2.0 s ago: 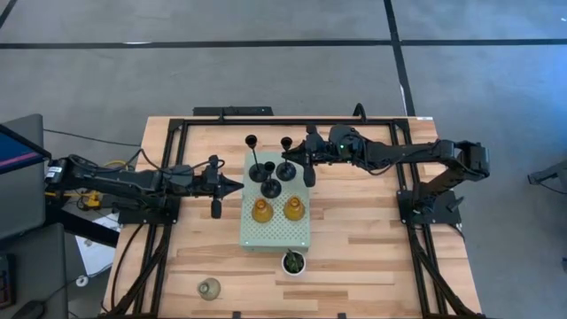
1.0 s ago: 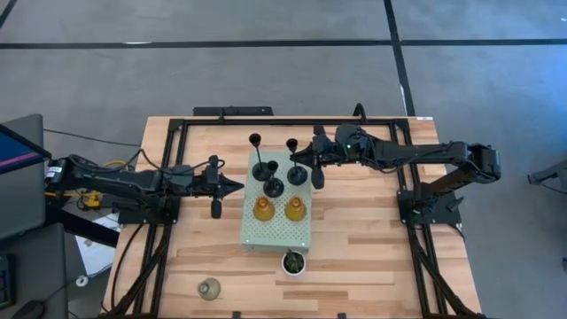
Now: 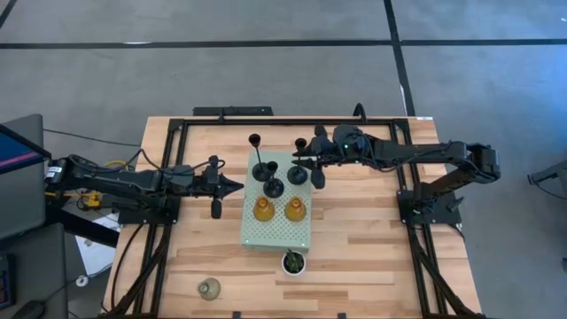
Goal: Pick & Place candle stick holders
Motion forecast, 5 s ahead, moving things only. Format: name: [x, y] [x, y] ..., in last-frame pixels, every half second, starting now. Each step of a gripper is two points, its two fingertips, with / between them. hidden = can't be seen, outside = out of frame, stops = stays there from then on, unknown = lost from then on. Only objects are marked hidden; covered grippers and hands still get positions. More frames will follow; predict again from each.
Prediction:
robot's left gripper: [243, 185]/[243, 185] [243, 185]/[243, 185] [244, 185]/[244, 185] [254, 184]/[254, 184] [267, 175]/[267, 175] [267, 172]/[267, 175] [269, 173]/[270, 180] [259, 184]/[261, 188] [261, 177]/[264, 181] [262, 178]/[264, 182] [268, 169]/[270, 173]
robot's right gripper: [292, 161]/[292, 155] [306, 166]/[307, 153] [322, 179]/[321, 171] [319, 188]/[319, 187] [323, 185]/[323, 185] [325, 189]/[325, 189] stops

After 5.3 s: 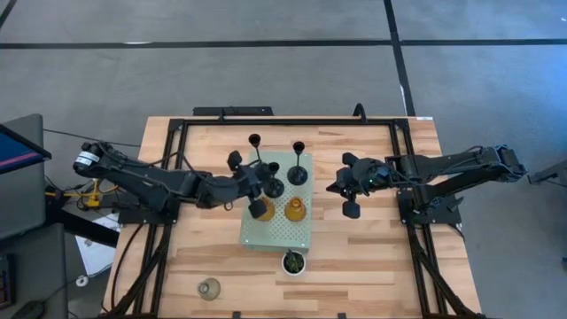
robot's left gripper: [270, 171]/[272, 175] [271, 171]/[275, 179] [270, 172]/[274, 181] [270, 163]/[274, 172] [273, 162]/[276, 169] [281, 174]/[281, 174] [273, 174]/[273, 174] [248, 179]/[248, 179] [238, 184]/[238, 184] stops
robot's right gripper: [327, 190]/[327, 190] [327, 190]/[327, 190] [327, 190]/[327, 190] [327, 190]/[327, 190] [327, 190]/[327, 190] [327, 190]/[327, 190] [328, 190]/[328, 190] [317, 183]/[317, 183] [307, 171]/[307, 171] [302, 180]/[302, 180] [287, 192]/[287, 192]

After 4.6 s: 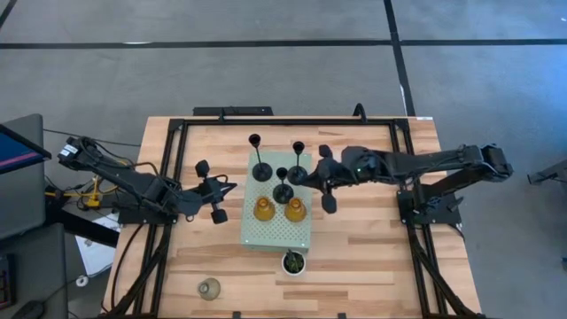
robot's right gripper: [299, 183]/[299, 183] [287, 193]/[287, 193] [287, 182]/[289, 175] [282, 184]/[285, 174] [276, 181]/[278, 175] [274, 181]/[275, 178] stops

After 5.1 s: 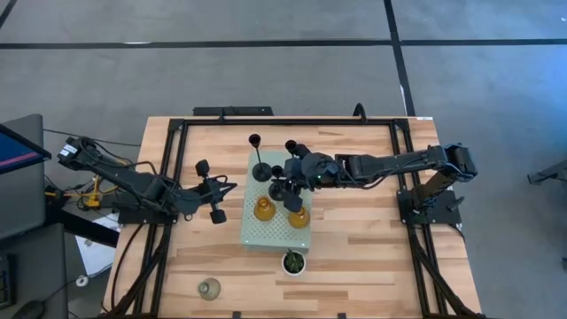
robot's left gripper: [236, 183]/[236, 184] [236, 183]/[236, 184] [236, 183]/[236, 184] [236, 183]/[236, 184] [237, 202]/[237, 203] [233, 209]/[233, 209] [240, 213]/[240, 214] [241, 213]/[241, 213] [241, 213]/[241, 213] [225, 234]/[225, 234] [190, 268]/[190, 269]
robot's right gripper: [272, 180]/[273, 176] [272, 184]/[274, 174] [281, 182]/[283, 169] [299, 187]/[300, 176] [323, 200]/[323, 198] [308, 225]/[308, 225] [293, 232]/[293, 232] [294, 219]/[294, 219] [294, 222]/[294, 222] [305, 232]/[305, 232] [299, 229]/[299, 229]

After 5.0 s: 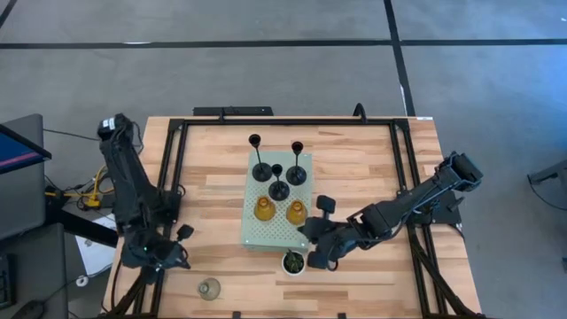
clear glass candle holder: [209, 289] [209, 289] [209, 289] [209, 289] [209, 289] [209, 289] [209, 289] [209, 289] [209, 289] [210, 286] [220, 274]
robot's left gripper: [190, 268]/[190, 269] [190, 268]/[190, 269] [200, 266]/[200, 266] [194, 275]/[194, 275] [205, 272]/[201, 275] [203, 278]/[195, 286] [211, 281]/[196, 294] [214, 291]/[198, 305] [216, 293]/[204, 304] [216, 291]/[210, 299] [227, 274]/[222, 282]

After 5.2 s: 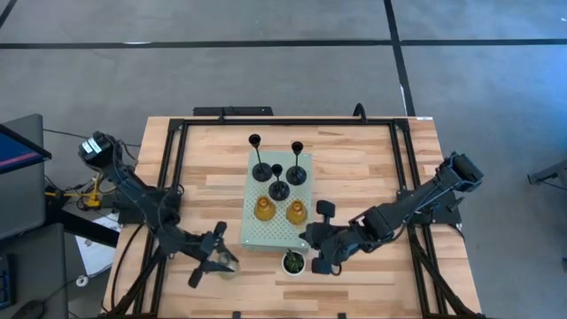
clear glass candle holder: [227, 266] [247, 254] [269, 239] [275, 230] stops
robot's left gripper: [235, 265]/[230, 273] [255, 254]/[252, 263] [279, 236]/[278, 245] [285, 224]/[285, 233] [285, 222]/[285, 235] [287, 216]/[287, 230] [264, 214]/[264, 218] [260, 208]/[260, 208] [256, 210]/[256, 210] [241, 241]/[241, 241] [237, 245]/[237, 245]
robot's right gripper: [299, 235]/[299, 235] [317, 231]/[317, 231] [332, 220]/[332, 220] [340, 217]/[340, 217] [339, 218]/[339, 218] [339, 218]/[339, 218] [336, 220]/[336, 220] [336, 220]/[336, 220] [324, 220]/[324, 220] [291, 248]/[291, 248] [269, 260]/[269, 260]

